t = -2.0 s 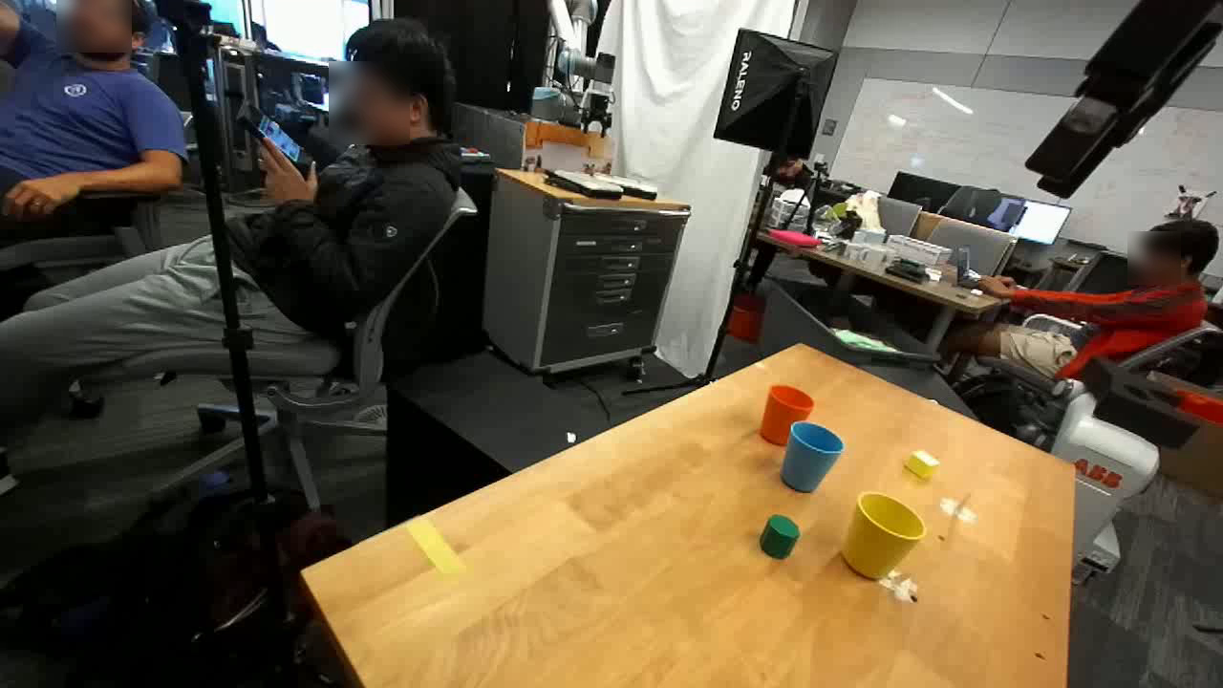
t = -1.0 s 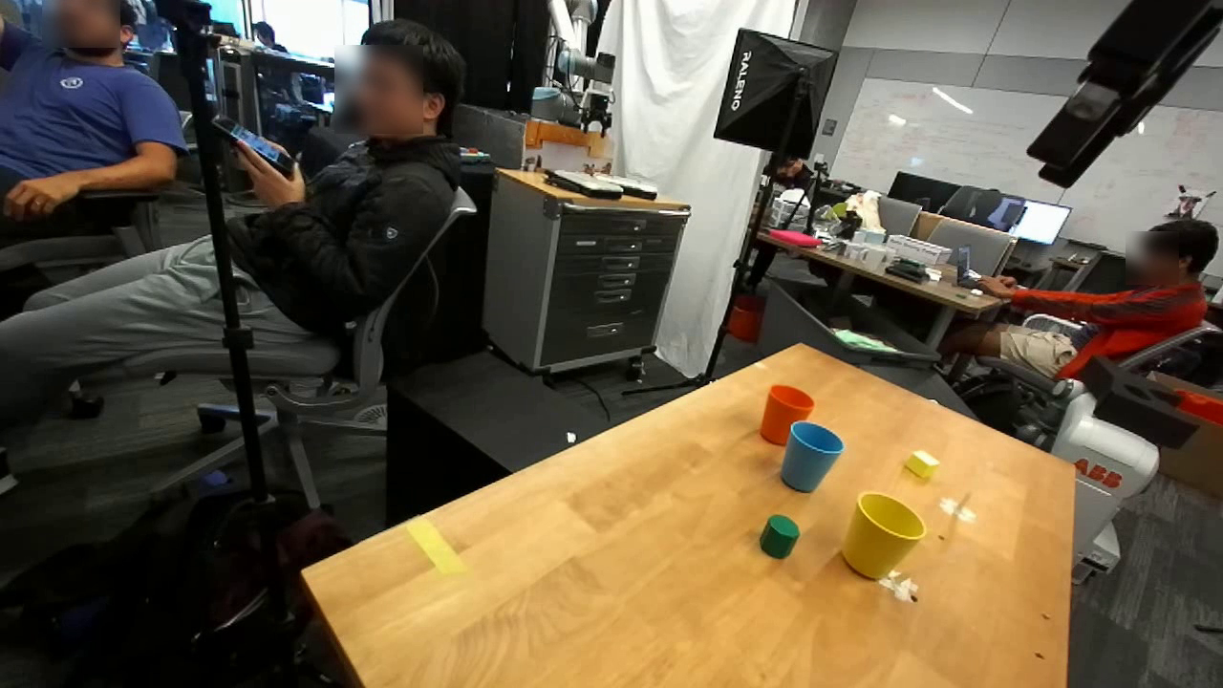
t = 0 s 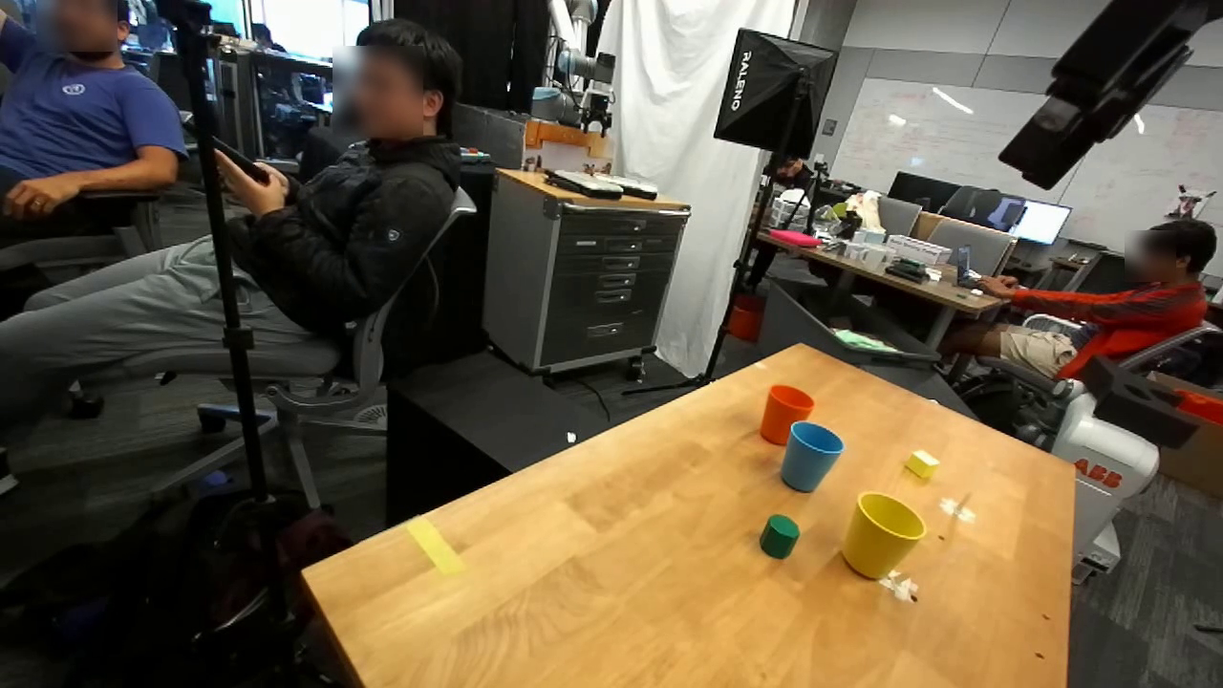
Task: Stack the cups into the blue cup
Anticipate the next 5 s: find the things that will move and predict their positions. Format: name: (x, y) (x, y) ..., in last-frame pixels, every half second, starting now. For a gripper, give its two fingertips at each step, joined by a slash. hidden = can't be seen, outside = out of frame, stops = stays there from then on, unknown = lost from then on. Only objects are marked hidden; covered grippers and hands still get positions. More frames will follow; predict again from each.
gripper: (1034, 180)/(1014, 165) (1029, 178)/(992, 162) (996, 250)/(952, 242) (952, 315)/(910, 315) (936, 372)/(897, 378) (931, 414)/(894, 425) (934, 454)/(900, 468) (942, 482)/(909, 498) (935, 492)/(906, 511) (916, 496)/(892, 517) (897, 514)/(885, 526)

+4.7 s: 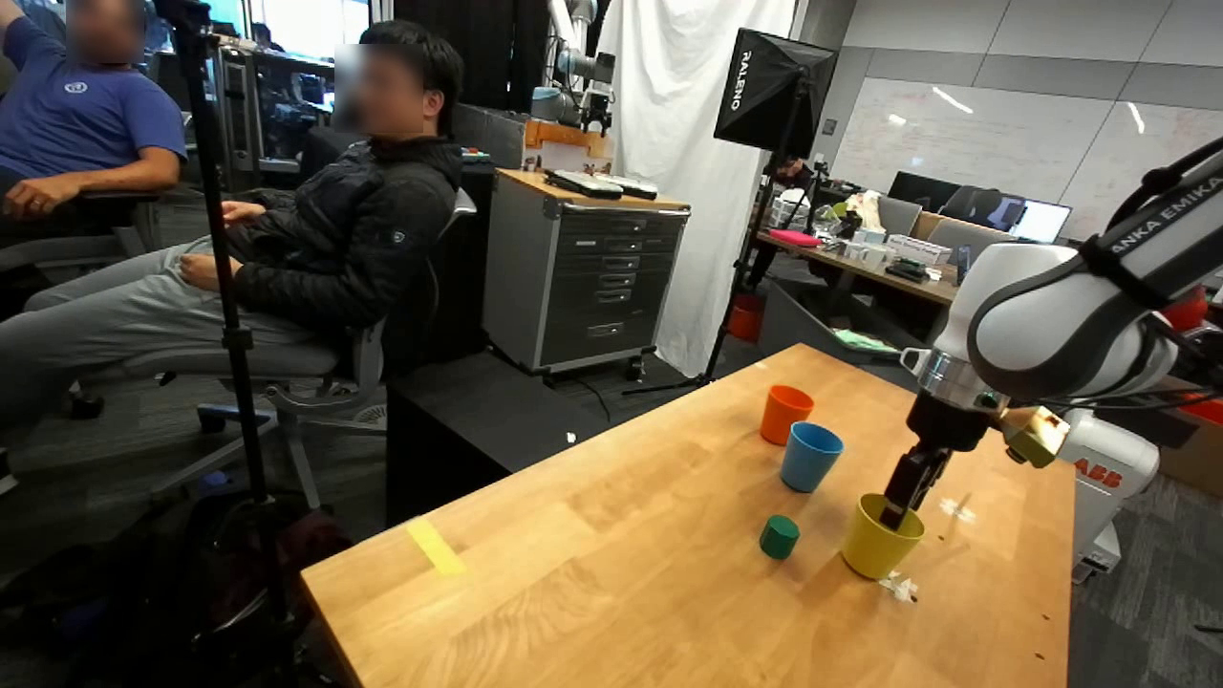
yellow cup: (881, 535) (877, 533) (872, 528) (864, 494) (854, 417) (847, 360) (842, 358) (834, 379) (824, 403) (819, 424) (815, 436)
gripper: (907, 506)/(888, 525) (890, 516)/(884, 522) (882, 517)/(881, 518) (873, 486)/(871, 487) (869, 409)/(868, 409) (861, 350)/(859, 351) (862, 348)/(860, 349) (850, 378)/(849, 378) (840, 397)/(838, 397) (834, 415)/(832, 415) (831, 434)/(829, 435)

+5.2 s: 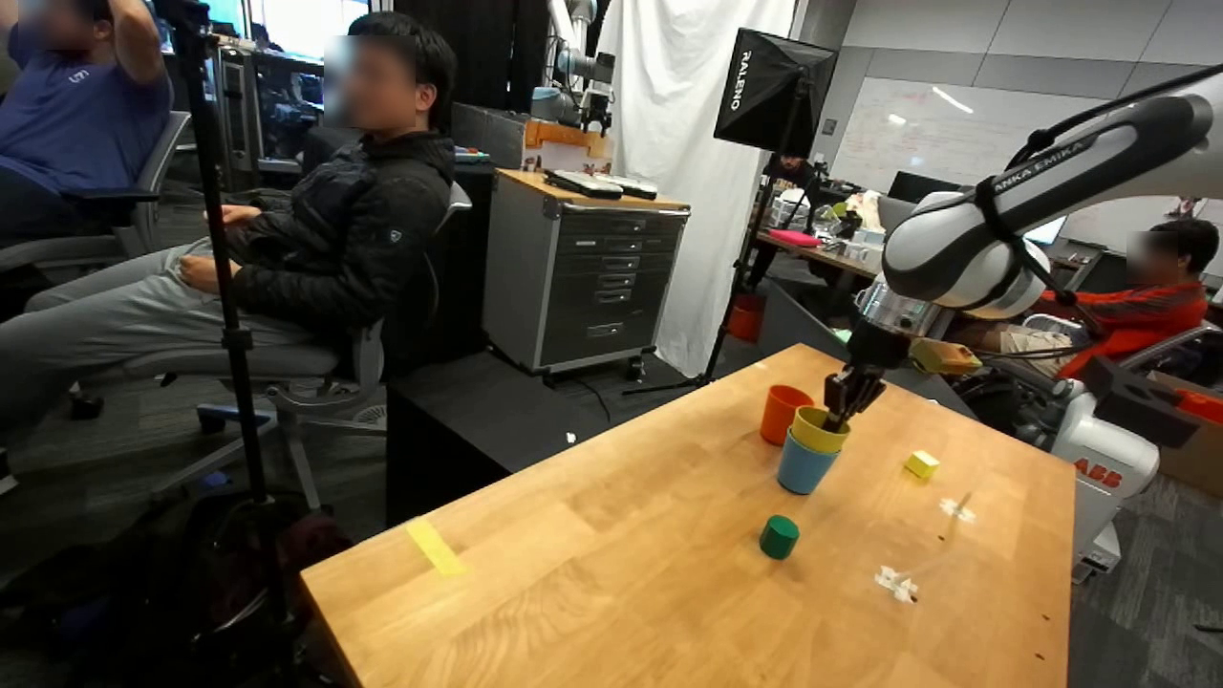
gripper: (831, 434)/(829, 435) (833, 433)/(821, 434) (838, 419)/(810, 422) (835, 382)/(805, 384) (840, 327)/(808, 327) (852, 324)/(816, 320) (851, 343)/(814, 338) (847, 357)/(810, 352) (847, 375)/(809, 370) (843, 385)/(804, 379) (833, 396)/(795, 390)

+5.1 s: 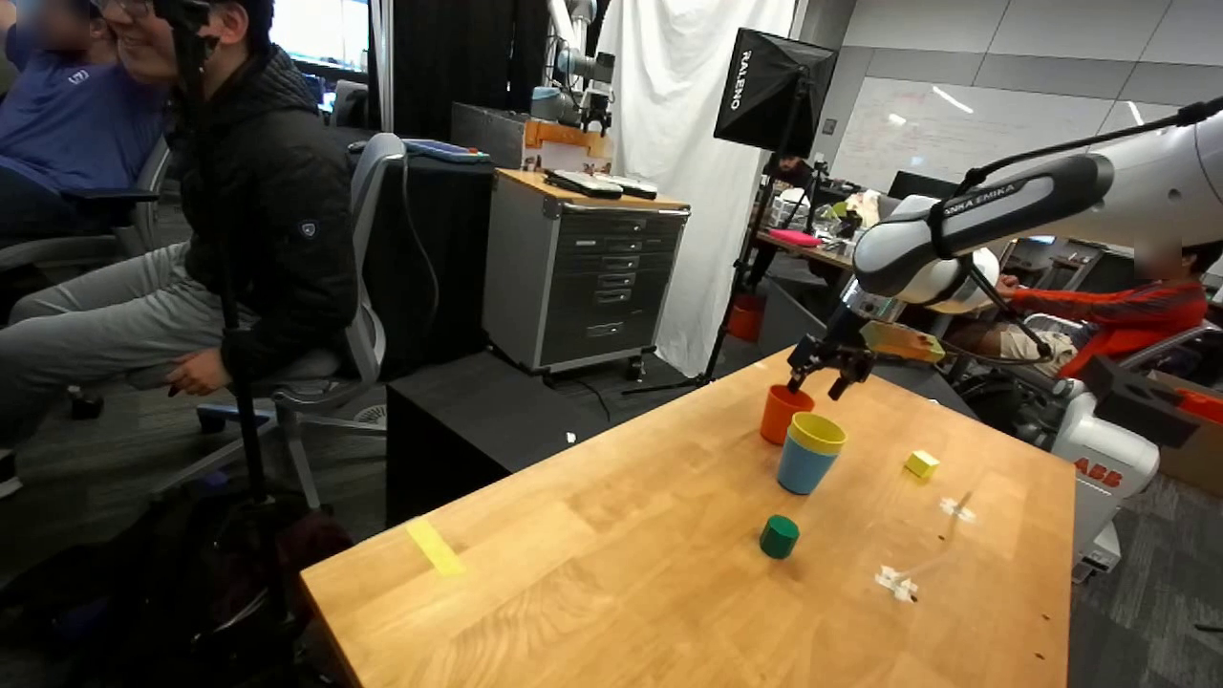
orange cup: (785, 415) (785, 415) (785, 415) (779, 403) (776, 385) (768, 349) (763, 336) (800, 331) (844, 342) (864, 365) (862, 375)
gripper: (832, 398)/(794, 393) (824, 405)/(791, 401) (806, 410)/(796, 409) (797, 407)/(794, 407) (794, 389)/(792, 389) (784, 340)/(782, 339) (777, 332)/(775, 332) (812, 326)/(809, 327) (860, 337)/(858, 337) (879, 358)/(877, 358) (875, 371)/(873, 371)

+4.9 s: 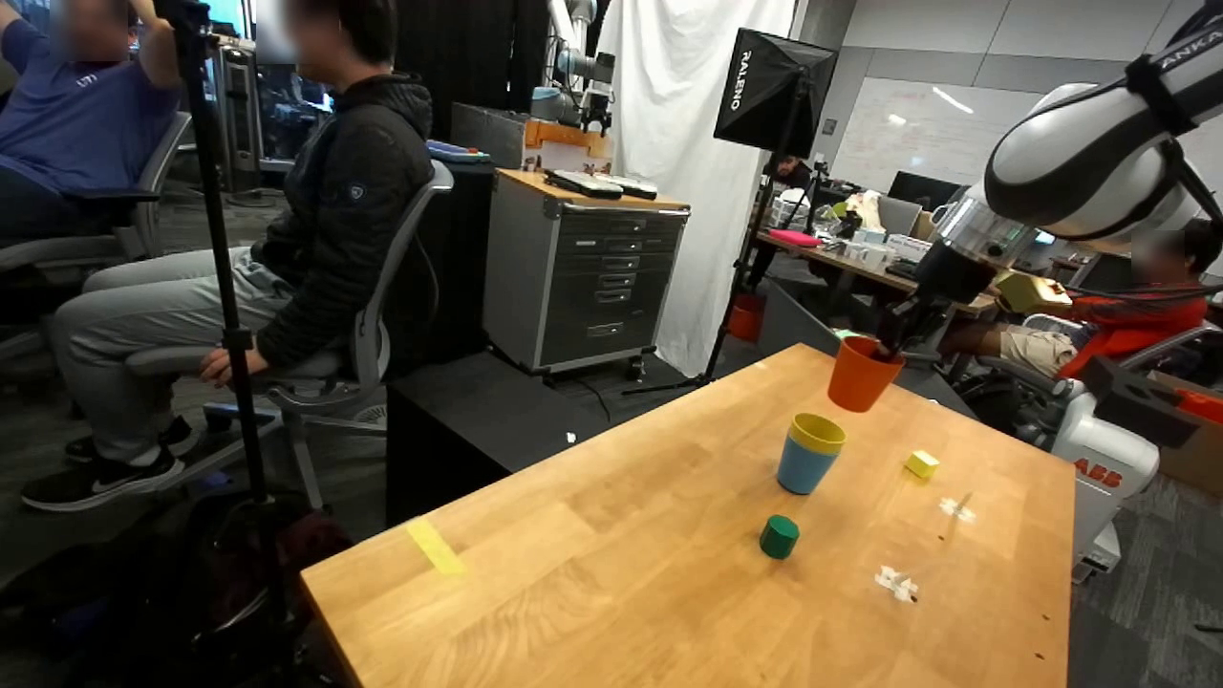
orange cup: (864, 375) (852, 378) (839, 386) (828, 403) (823, 416) (822, 420) (822, 420) (815, 431) stops
gripper: (876, 368)/(874, 368) (867, 376)/(865, 377) (853, 380)/(851, 381) (840, 399)/(838, 399) (835, 413)/(833, 413) (835, 416)/(833, 416) (836, 415)/(834, 415) (838, 423)/(834, 423) (846, 419)/(827, 422) (842, 391)/(814, 395) (830, 363)/(813, 370)

